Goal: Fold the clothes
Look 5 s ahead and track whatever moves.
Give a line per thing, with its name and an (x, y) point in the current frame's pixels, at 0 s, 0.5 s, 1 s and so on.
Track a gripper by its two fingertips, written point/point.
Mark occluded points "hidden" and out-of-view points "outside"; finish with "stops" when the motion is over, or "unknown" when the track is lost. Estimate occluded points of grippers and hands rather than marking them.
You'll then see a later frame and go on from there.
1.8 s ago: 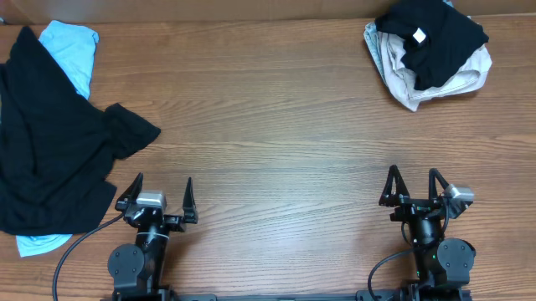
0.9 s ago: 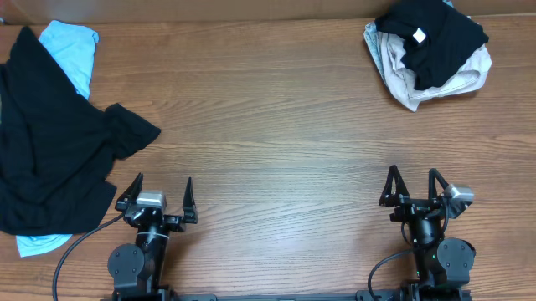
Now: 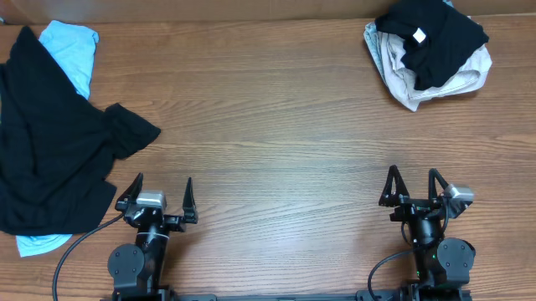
robot's left gripper: (143, 175)/(188, 178) (143, 175)/(188, 178) (139, 170)/(186, 173) (130, 138)/(180, 142) (146, 110)/(189, 111) (139, 104)/(180, 109) (121, 134)/(153, 132) (131, 137)/(149, 137) (146, 131)/(167, 132) (151, 134)/(159, 135) (154, 116)/(154, 116)
robot's right gripper: (393, 167)/(431, 170) (393, 166)/(432, 170) (391, 165)/(430, 165) (395, 155)/(437, 155) (396, 101)/(440, 111) (369, 86)/(405, 97) (369, 96)/(406, 109) (370, 98)/(406, 111) stops

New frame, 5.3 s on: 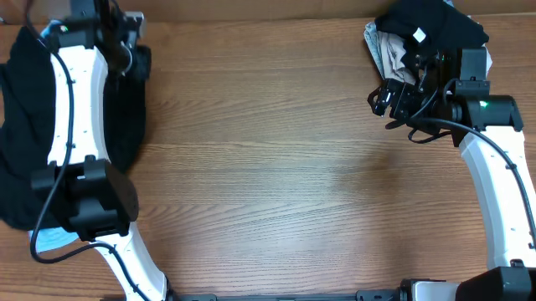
black t-shirt: (67, 134) (108, 106) (130, 77) (211, 67) (293, 75) (296, 73) (280, 69) (275, 67) (267, 67) (268, 65) (252, 65)
light blue shirt: (55, 134) (107, 119) (126, 119) stops
robot's left gripper: (145, 68)/(146, 68) outside outside outside outside outside outside outside outside outside outside
robot's right gripper: (370, 100)/(406, 113) (370, 100)/(406, 113) (370, 100)/(406, 113) (370, 99)/(406, 113) (369, 101)/(405, 116) (346, 111)/(379, 120) (291, 110)/(325, 109) (292, 94)/(311, 93) (281, 83)/(305, 81) (290, 83)/(290, 83) (337, 95)/(337, 95)

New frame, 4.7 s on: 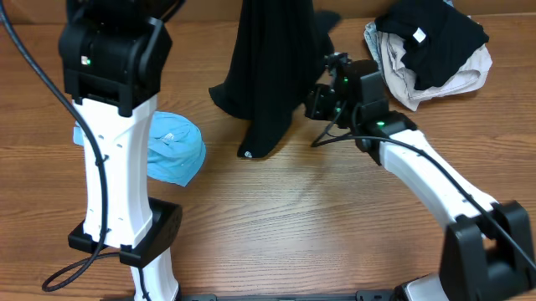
black t-shirt: (273, 65) (238, 64) (212, 72) (226, 111) (265, 104) (288, 113) (302, 118) (299, 125) stops
robot's left gripper: outside outside outside outside outside outside outside (206, 20)/(244, 24) (213, 60)/(251, 73) (230, 114)/(259, 132) (231, 130)/(257, 146)
robot's right gripper: (307, 95)/(307, 95) (335, 92)/(336, 92) (326, 103)/(326, 103) (373, 130)/(373, 130) (377, 131)/(377, 131) (391, 128)/(391, 128) (410, 116)/(413, 119) (386, 112)/(423, 133) (382, 111)/(419, 133) (381, 102)/(419, 125) (381, 101)/(419, 123)

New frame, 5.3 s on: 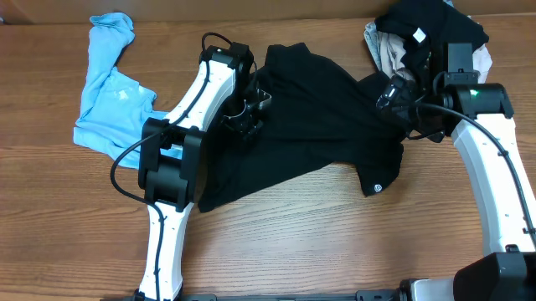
black t-shirt: (299, 125) (300, 125) (299, 125) (299, 125) (299, 125) (299, 125) (290, 121) (280, 116) stops
light blue shirt: (129, 117) (129, 117) (129, 117) (129, 117) (129, 117) (129, 117) (129, 117) (129, 117) (129, 117) (129, 117) (109, 116)
robot's left gripper: (235, 130)/(251, 141) (235, 111)/(238, 113) (217, 92)/(217, 92) (219, 93)/(250, 107) (225, 98)/(251, 109) (237, 104)/(237, 104) (194, 39)/(194, 39) (175, 33)/(184, 34) (144, 96)/(178, 86) (148, 134)/(183, 124) (106, 145)/(141, 131)

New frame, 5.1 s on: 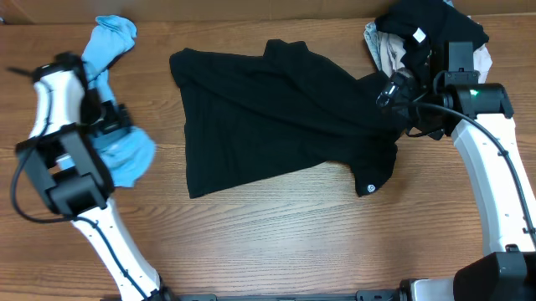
light blue shirt: (104, 115) (93, 117) (83, 119) (77, 120) stops
robot's left gripper: (92, 150)/(126, 133) (91, 123)/(129, 110) (120, 47)/(165, 41) (129, 42)/(181, 40) (139, 54)/(191, 53) (171, 82)/(219, 85) (185, 107)/(227, 108) (191, 141)/(230, 140) (194, 170)/(230, 168) (187, 188)/(225, 184) (180, 188)/(221, 181)
robot's right gripper: (382, 97)/(419, 119) (384, 95)/(422, 117) (417, 109)/(461, 135) (430, 168)/(475, 197) (428, 182)/(471, 215) (413, 182)/(453, 215) (383, 187)/(418, 216) (371, 190)/(402, 218) (367, 185)/(398, 212) (364, 177)/(393, 203) (361, 173)/(390, 198)

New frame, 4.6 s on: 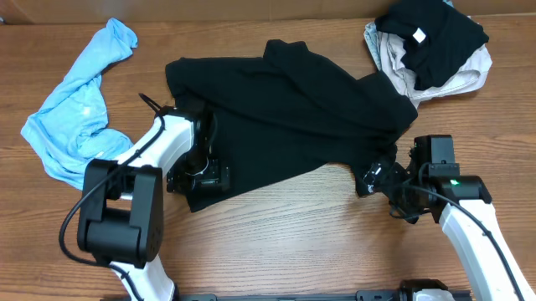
black t-shirt: (281, 120) (281, 120) (281, 120) (281, 121) (281, 122) (291, 119) (295, 118) (295, 118) (296, 120) (294, 124) (291, 120)
robot's left gripper: (185, 194)/(223, 189) (182, 190)/(222, 183) (189, 205)/(224, 197) (194, 204)/(214, 200) (193, 194)/(193, 194) (174, 145)/(174, 145) (180, 135)/(180, 135) (183, 129)/(183, 129) (183, 131)/(184, 131) (182, 137)/(182, 137) (182, 132)/(183, 132)
robot's right gripper: (362, 176)/(392, 202) (361, 173)/(390, 198) (361, 172)/(391, 196) (362, 172)/(392, 196) (364, 173)/(394, 197) (362, 181)/(386, 200) (356, 199)/(366, 206) (361, 203)/(361, 203) (364, 217)/(364, 217) (374, 197)/(374, 197) (347, 147)/(356, 152)

